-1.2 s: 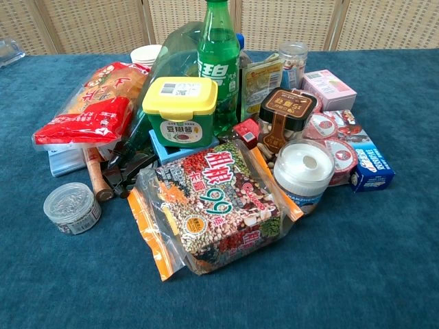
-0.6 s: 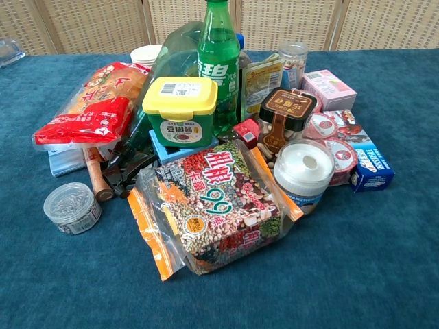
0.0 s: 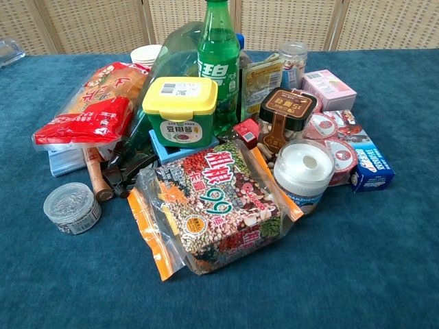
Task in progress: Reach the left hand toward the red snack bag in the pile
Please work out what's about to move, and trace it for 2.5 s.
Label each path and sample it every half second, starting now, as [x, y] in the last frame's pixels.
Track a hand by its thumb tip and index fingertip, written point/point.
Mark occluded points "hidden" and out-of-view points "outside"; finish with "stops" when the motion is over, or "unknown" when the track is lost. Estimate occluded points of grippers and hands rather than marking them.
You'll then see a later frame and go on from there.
red snack bag: [96, 107] [96, 107] [96, 107] [99, 109] [79, 115] [60, 50]
left robot hand: outside [9, 84]/[49, 28] [50, 109]/[119, 56] [63, 125]/[139, 85] [71, 127]/[88, 99] outside

